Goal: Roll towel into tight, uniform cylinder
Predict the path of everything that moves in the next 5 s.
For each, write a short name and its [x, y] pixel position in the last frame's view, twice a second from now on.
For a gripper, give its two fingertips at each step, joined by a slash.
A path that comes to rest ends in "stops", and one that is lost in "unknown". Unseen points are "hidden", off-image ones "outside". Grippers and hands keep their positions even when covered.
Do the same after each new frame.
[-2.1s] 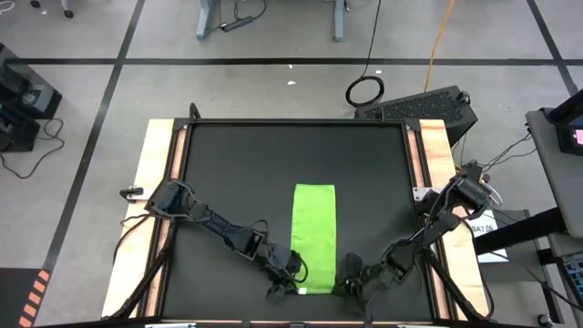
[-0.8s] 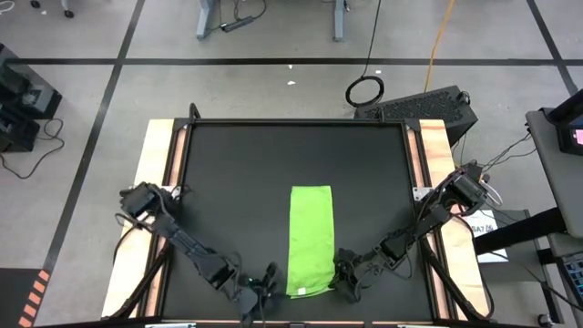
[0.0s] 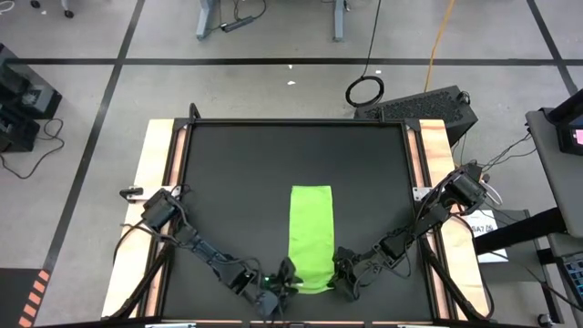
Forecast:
left gripper: [299, 292]/[302, 281] [297, 288]/[301, 283] [297, 287]/[300, 283] [297, 286]/[299, 283] [295, 283]/[297, 281] [295, 282]/[297, 280] [295, 284]/[297, 282] [295, 287]/[297, 285] [291, 291]/[295, 286] stops
right gripper: [327, 286]/[330, 282] [327, 286]/[330, 282] [330, 291]/[328, 284] [332, 296]/[326, 286] [329, 301]/[325, 293] [330, 296]/[326, 288] [331, 293]/[328, 287] [330, 292]/[330, 286] [324, 291]/[326, 283] stops

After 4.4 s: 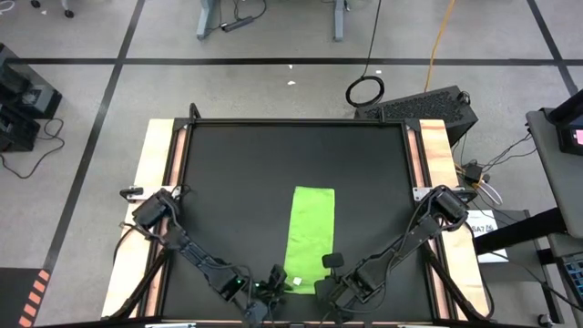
left gripper: [287, 298]/[293, 288] [289, 294]/[294, 288] [292, 290]/[295, 287] [293, 287]/[295, 284] [293, 283]/[295, 281] [294, 282]/[296, 281] [294, 281]/[296, 280] [294, 281]/[296, 279] [292, 278]/[294, 275] [289, 287]/[292, 280] [291, 287]/[295, 280]

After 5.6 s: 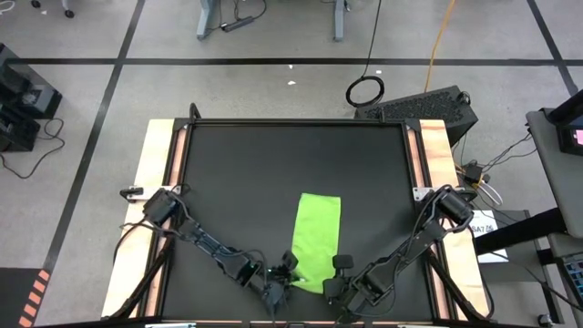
bright green towel: [315, 243] [315, 242] [316, 241] [316, 240] [316, 239] [315, 239] [314, 239] [315, 239] [315, 236] [315, 232] [315, 228]
left gripper: [296, 282]/[300, 279] [298, 278]/[301, 275] [300, 275]/[303, 272] [302, 271]/[304, 268] [300, 272]/[302, 270] [290, 280]/[295, 271] [292, 278]/[296, 274] [292, 275]/[295, 272] [293, 272]/[296, 269] [295, 268]/[297, 265] [296, 265]/[298, 262]
right gripper: [327, 286]/[329, 282] [329, 287]/[329, 282] [331, 287]/[329, 282] [332, 288]/[330, 282] [332, 285]/[331, 281] [328, 283]/[330, 279] [323, 282]/[325, 278] [321, 284]/[323, 279] [325, 278]/[326, 271] [330, 270]/[330, 261] [335, 262]/[334, 251]

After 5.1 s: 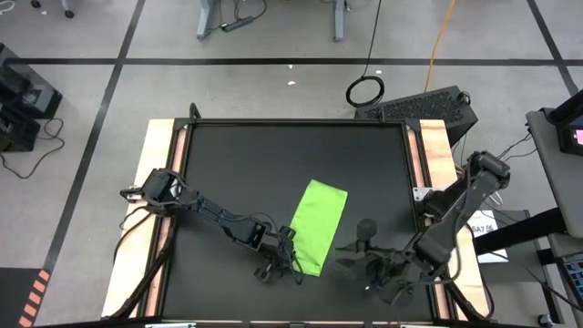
bright green towel: [315, 228] [318, 214] [320, 200] [321, 193] [320, 196] [319, 198] [318, 200] [317, 201] [317, 203] [320, 210] [323, 216]
left gripper: [296, 264]/[298, 261] [300, 250]/[302, 247] [304, 235]/[306, 233] [305, 228]/[307, 225] [304, 230]/[306, 227] [302, 230]/[304, 227] [299, 229]/[301, 226] [298, 229]/[300, 226] [297, 230]/[299, 228] [295, 236]/[297, 233] [298, 248]/[300, 244]
right gripper: [336, 261]/[335, 249] [344, 248]/[342, 240] [351, 235]/[349, 231] [350, 232]/[349, 228] [337, 243]/[336, 235] [331, 247]/[332, 236] [330, 246]/[331, 234] [328, 244]/[330, 235] [328, 243]/[330, 238] [329, 250]/[331, 245] [339, 254]/[341, 248]

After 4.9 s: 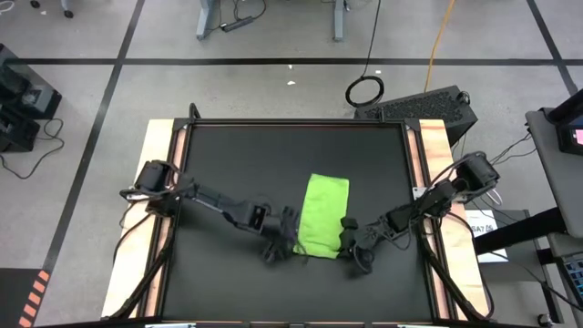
left gripper: [298, 247]/[300, 243] [299, 252]/[300, 247] [300, 253]/[304, 245] [301, 252]/[307, 242] [305, 248]/[309, 243] [308, 248]/[310, 245] [307, 249]/[308, 246] [307, 247]/[309, 244] [309, 246]/[311, 243] stops
right gripper: [339, 254]/[341, 249] [342, 252]/[344, 247] [343, 252]/[345, 247] [343, 252]/[345, 248] [344, 253]/[346, 249] [347, 253]/[348, 248] [351, 254]/[350, 240] [351, 258]/[346, 244] [348, 264]/[343, 252] [349, 262]/[345, 252] [350, 260]/[348, 253]

